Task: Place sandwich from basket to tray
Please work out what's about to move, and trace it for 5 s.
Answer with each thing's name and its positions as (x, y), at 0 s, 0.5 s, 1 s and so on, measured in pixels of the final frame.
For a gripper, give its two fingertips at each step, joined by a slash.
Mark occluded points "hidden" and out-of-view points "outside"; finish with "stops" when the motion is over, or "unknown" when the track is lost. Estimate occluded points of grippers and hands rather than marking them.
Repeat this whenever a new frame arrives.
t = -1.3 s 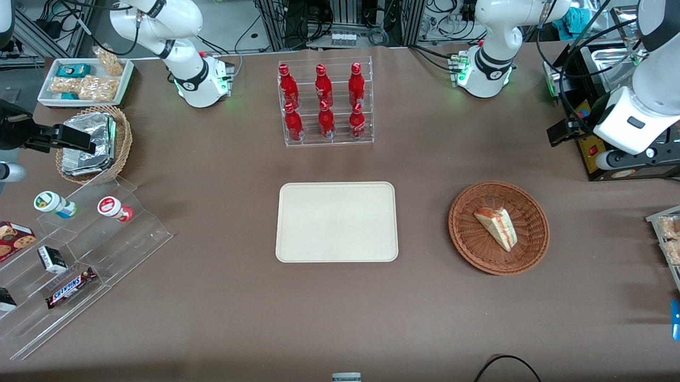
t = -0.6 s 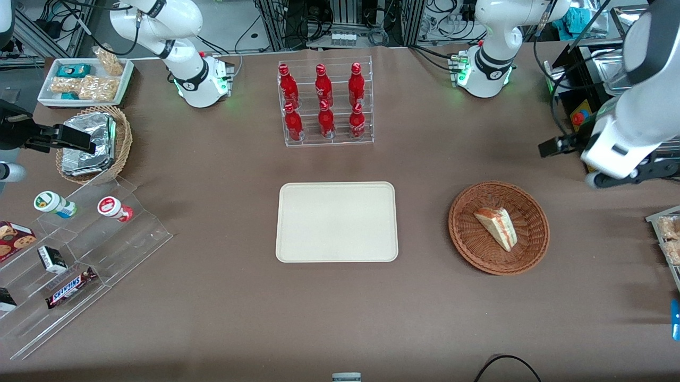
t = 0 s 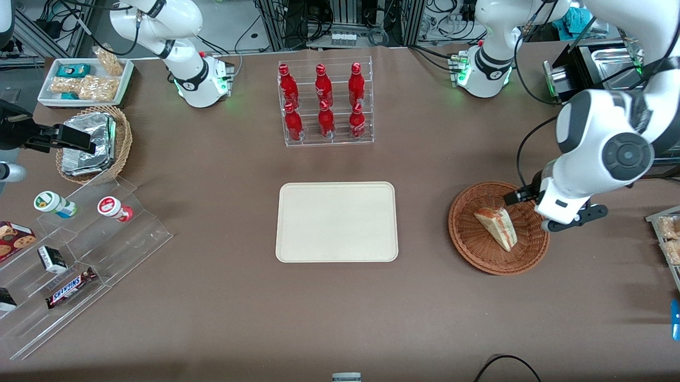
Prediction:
wrapped triangular sandwich: (497, 227) (497, 227) (497, 227) (497, 227) (497, 227) (496, 229) (492, 231) (437, 223) (386, 215) (357, 209) (348, 210)
gripper: (511, 199)/(543, 188) (497, 221)/(522, 204) (491, 231)/(514, 212) (487, 230)/(508, 212) (487, 228)/(503, 214) (491, 225)/(497, 219) (487, 225)/(493, 220) (424, 207)/(429, 205) (379, 199)/(384, 197) (352, 192)/(357, 191) (344, 196)/(351, 195)

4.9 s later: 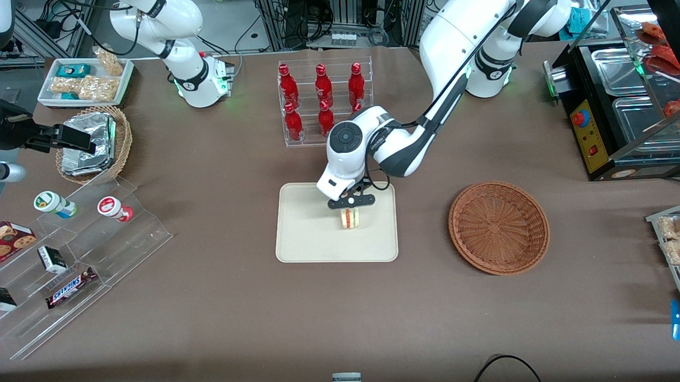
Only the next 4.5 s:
gripper: (346, 195)/(351, 194) (343, 198)/(348, 198) (344, 199)/(352, 199) (335, 200)/(360, 200) (356, 209)/(387, 205) (428, 200)/(462, 193) (510, 169)/(550, 159) (541, 138)/(584, 129) (545, 133)/(589, 125) (548, 149)/(590, 139)

